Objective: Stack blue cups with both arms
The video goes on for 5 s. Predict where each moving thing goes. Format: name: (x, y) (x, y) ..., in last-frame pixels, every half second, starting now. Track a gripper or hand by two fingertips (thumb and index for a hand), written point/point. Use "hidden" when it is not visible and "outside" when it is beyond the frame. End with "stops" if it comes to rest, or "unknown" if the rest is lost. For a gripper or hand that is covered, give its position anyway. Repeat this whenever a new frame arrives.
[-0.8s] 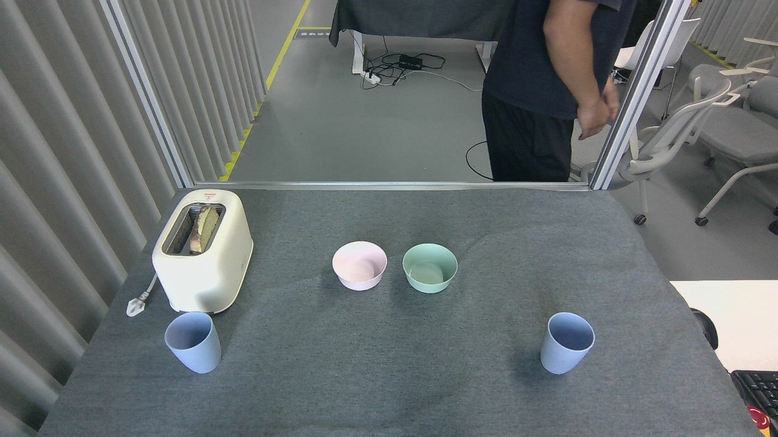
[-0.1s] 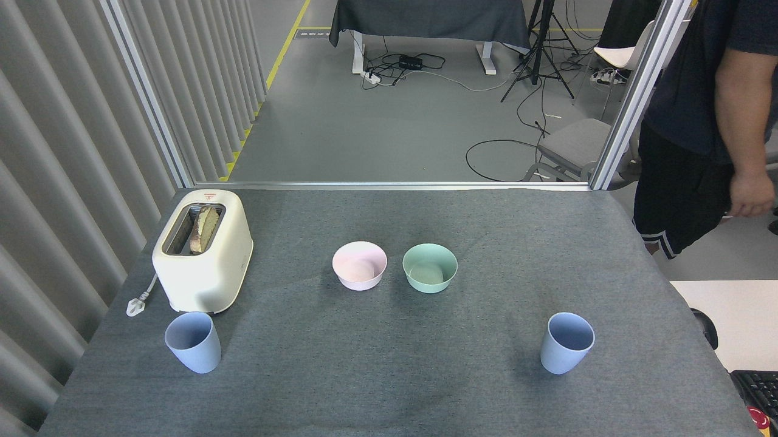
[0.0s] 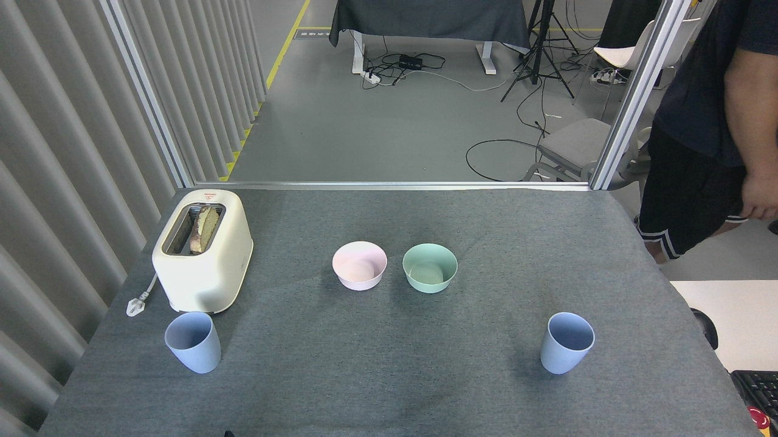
blue cup: (193, 342) (193, 342) (193, 342) (194, 342) (193, 340) (186, 339) (221, 339) (322, 366) (365, 379) stops
human hand: (743, 216)/(756, 220) outside outside outside outside (708, 303)/(720, 316) (697, 311)/(709, 329) (694, 318)/(709, 340) (695, 320)/(712, 342) (695, 320)/(711, 342) (692, 317)/(707, 338)
robot's left gripper: outside/(223, 430) (175, 392)/(230, 382) (175, 370)/(228, 359) (171, 359)/(222, 345) (170, 349)/(221, 335) (156, 344)/(206, 329) (194, 322)/(221, 317) (340, 361)/(367, 369) (350, 362)/(381, 374) (338, 377)/(385, 394) outside

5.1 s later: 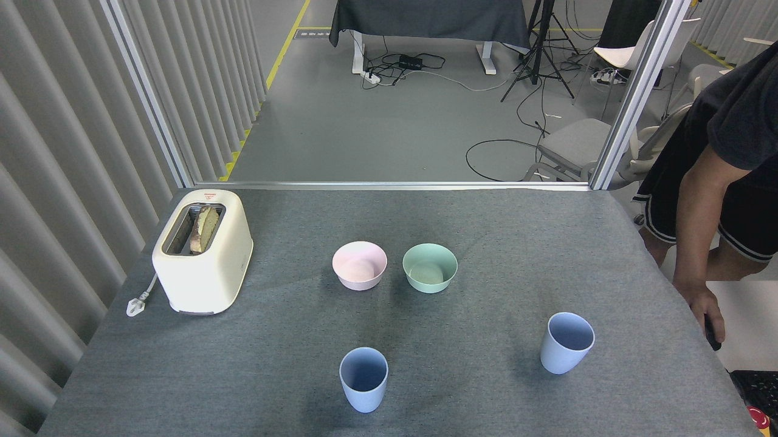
blue cup: (566, 342) (566, 342) (566, 342) (566, 341) (567, 340) (566, 338) (534, 310) (373, 309) (354, 327) (356, 342) (359, 356)
human hand: (690, 316)/(704, 335) (690, 316)/(704, 335) (690, 316)/(704, 335) (690, 316)/(704, 335) (684, 263)/(693, 277) (666, 175)/(664, 187) (671, 151)/(665, 169) (590, 146)/(584, 160) (594, 158)/(589, 174) (633, 143)/(626, 158) (655, 135)/(648, 150)
robot's right gripper: outside (618, 405)/(565, 403) (599, 367)/(550, 366) (586, 347)/(538, 347) (590, 341)/(542, 341) (578, 334)/(546, 334) (548, 302)/(516, 304) (384, 294)/(349, 309) (371, 313)/(334, 330) (373, 325)/(337, 342) (386, 339)/(335, 362)

